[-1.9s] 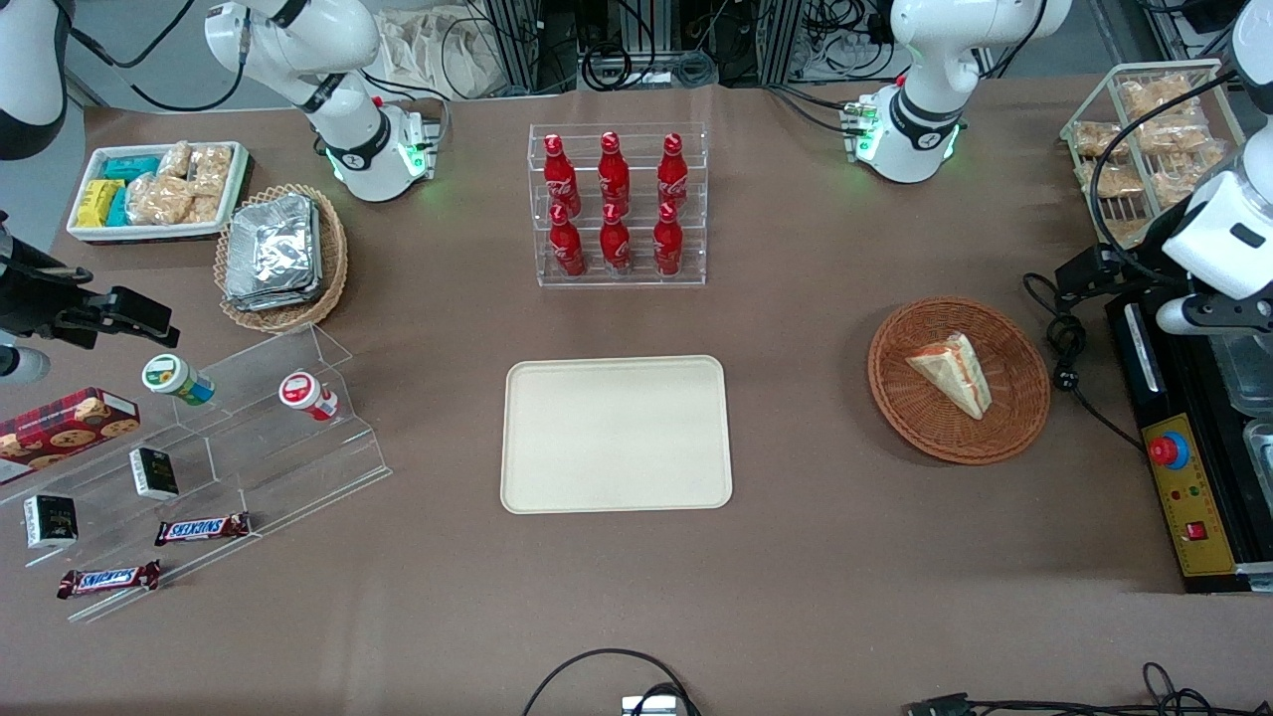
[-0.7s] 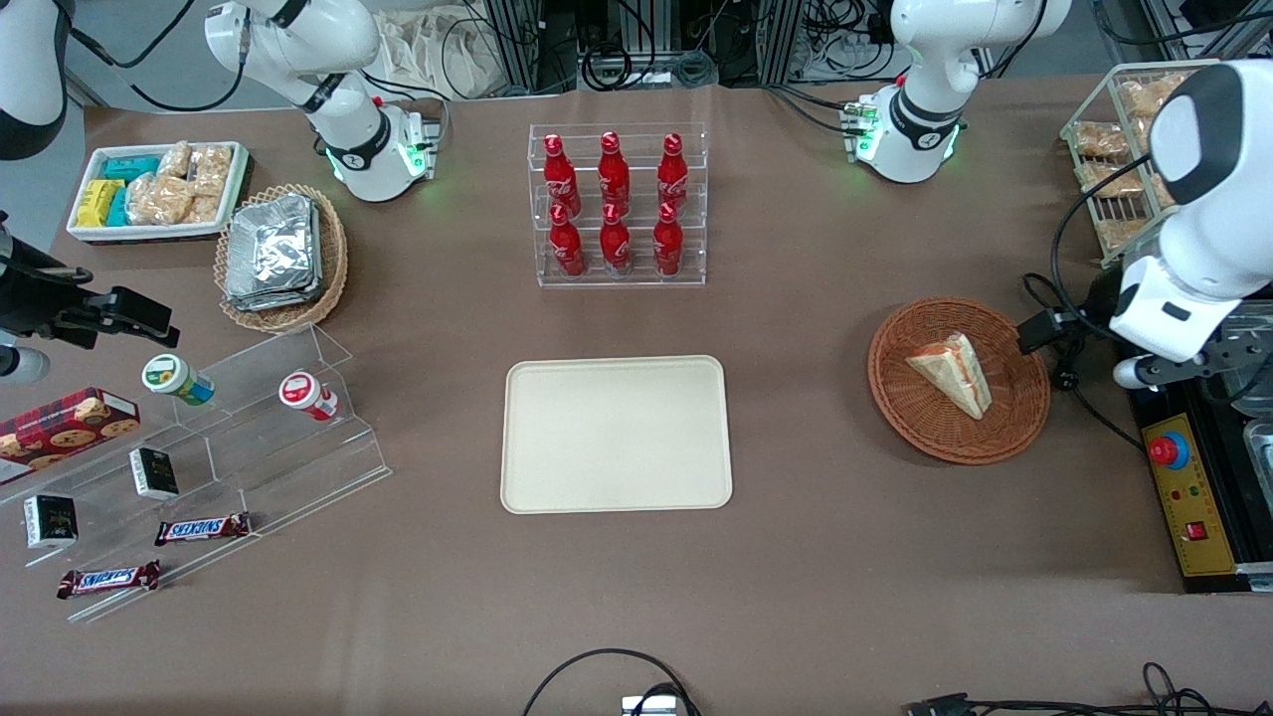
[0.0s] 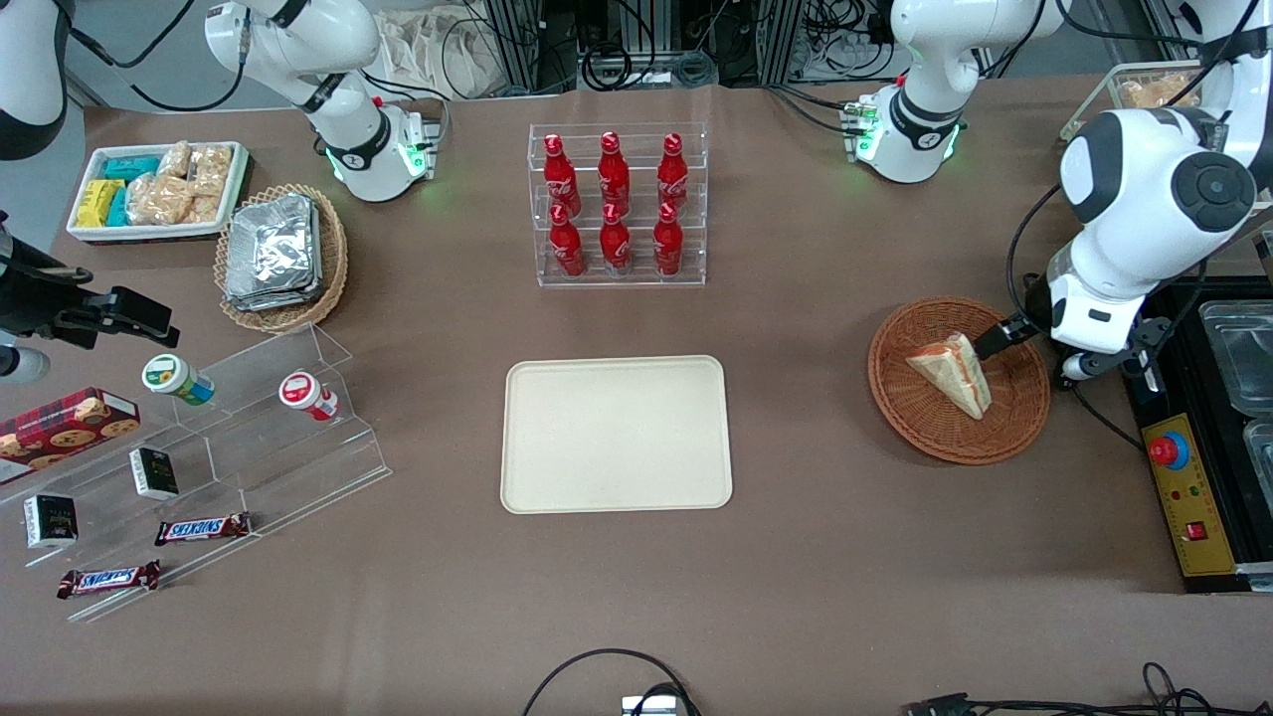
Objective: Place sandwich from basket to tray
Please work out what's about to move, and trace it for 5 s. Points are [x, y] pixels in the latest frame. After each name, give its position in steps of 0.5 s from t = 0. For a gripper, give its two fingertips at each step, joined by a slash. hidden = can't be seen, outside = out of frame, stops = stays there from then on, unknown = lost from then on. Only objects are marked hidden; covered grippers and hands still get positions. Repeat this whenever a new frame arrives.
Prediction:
wrapped triangular sandwich: [953, 372] [953, 372] [953, 372] [953, 372] [953, 372] [953, 372] [950, 376] [958, 376] [958, 377] [915, 383] [870, 391]
gripper: [983, 353]/[1034, 326] [964, 358]/[1007, 330] [956, 366]/[996, 337] [949, 377]/[986, 347] [941, 384]/[976, 354] [939, 382]/[965, 360] [943, 379]/[958, 366] [953, 370]/[971, 361] [948, 367]/[971, 362] [905, 369]/[930, 368] [860, 365]/[886, 368]

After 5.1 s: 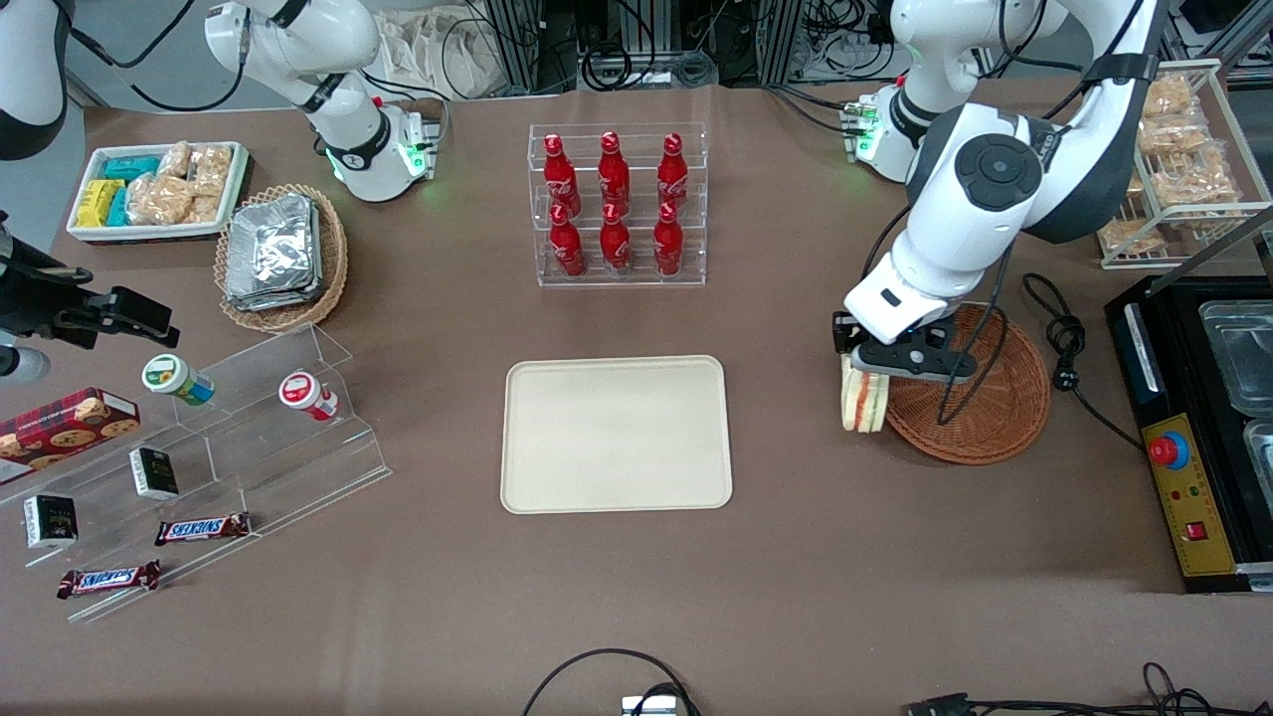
wrapped triangular sandwich: [863, 392] [821, 408] [773, 422] [731, 426] [700, 416] [688, 411] [686, 414] [684, 414] [684, 414] hidden [684, 414]
gripper: [852, 364]/[878, 367] [811, 377]/[834, 380] [762, 393]/[784, 395] [724, 402]/[746, 403] [687, 384]/[707, 386] [686, 387]/[706, 389] [680, 403]/[700, 403] [673, 404]/[701, 405] [663, 406]/[715, 407] [664, 427]/[719, 421] [699, 441]/[759, 427]

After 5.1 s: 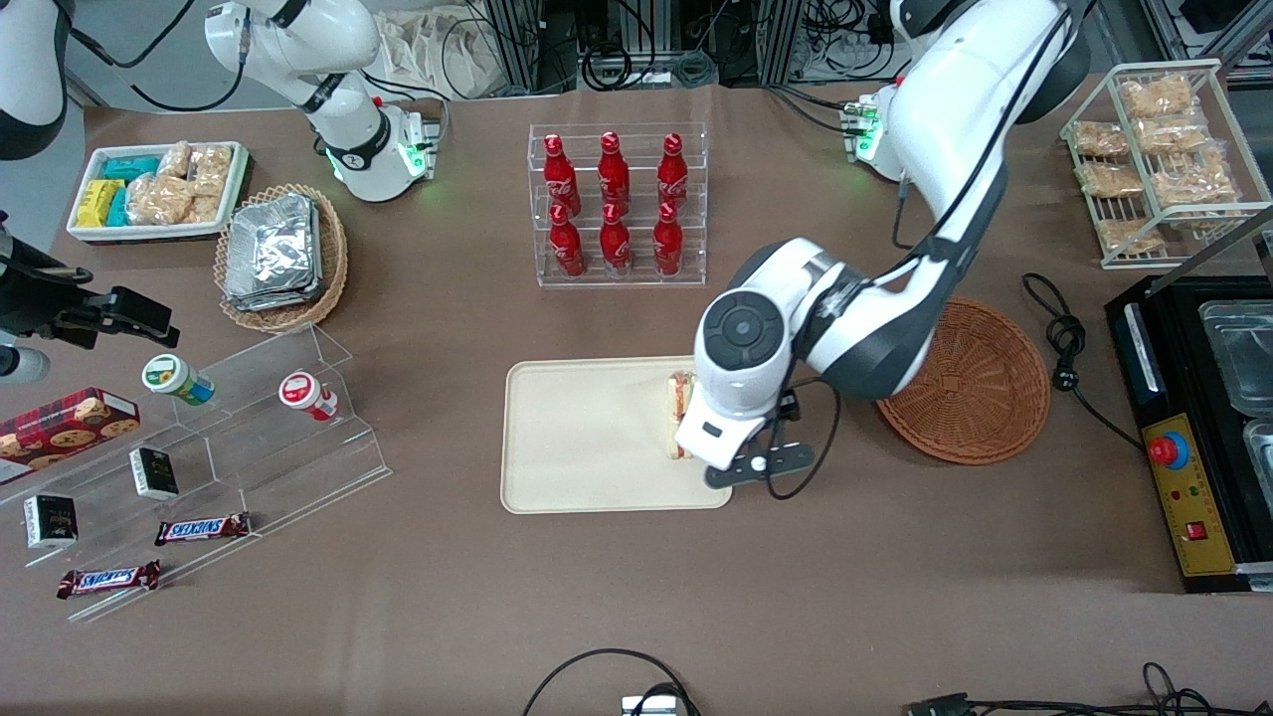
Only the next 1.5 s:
gripper: [710, 442]/[772, 426] [822, 453]/[889, 424] [890, 445]/[962, 416] [990, 387]/[1070, 370]

